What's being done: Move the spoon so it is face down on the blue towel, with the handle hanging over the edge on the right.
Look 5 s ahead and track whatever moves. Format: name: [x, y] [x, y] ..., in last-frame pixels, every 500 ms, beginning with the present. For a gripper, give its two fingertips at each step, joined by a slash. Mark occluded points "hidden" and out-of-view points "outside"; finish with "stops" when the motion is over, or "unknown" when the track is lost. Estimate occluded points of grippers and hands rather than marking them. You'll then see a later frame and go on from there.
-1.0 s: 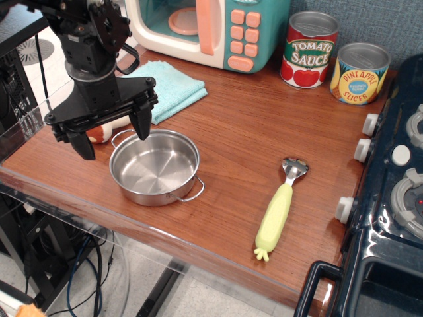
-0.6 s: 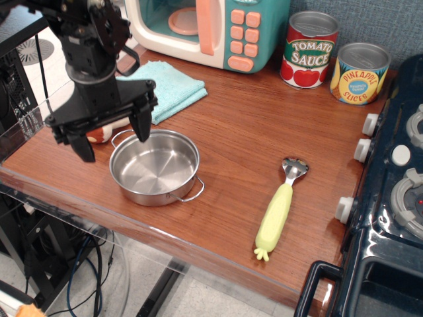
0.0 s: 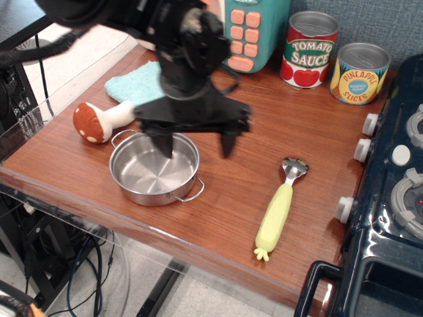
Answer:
spoon with yellow-green handle: [279, 209] [279, 209] [279, 209] [282, 209] [262, 200] [245, 128] [228, 90] [196, 101] [193, 109] stops
black robot gripper: [167, 157]/[227, 157] [235, 192]/[295, 205] [259, 218]/[313, 236] [267, 216]/[298, 226] [247, 209]/[276, 215] [233, 143]/[261, 135] [223, 106]/[241, 90] [196, 115]/[211, 100] [192, 122]/[206, 108] [185, 126]/[207, 103] [177, 106]/[201, 80]

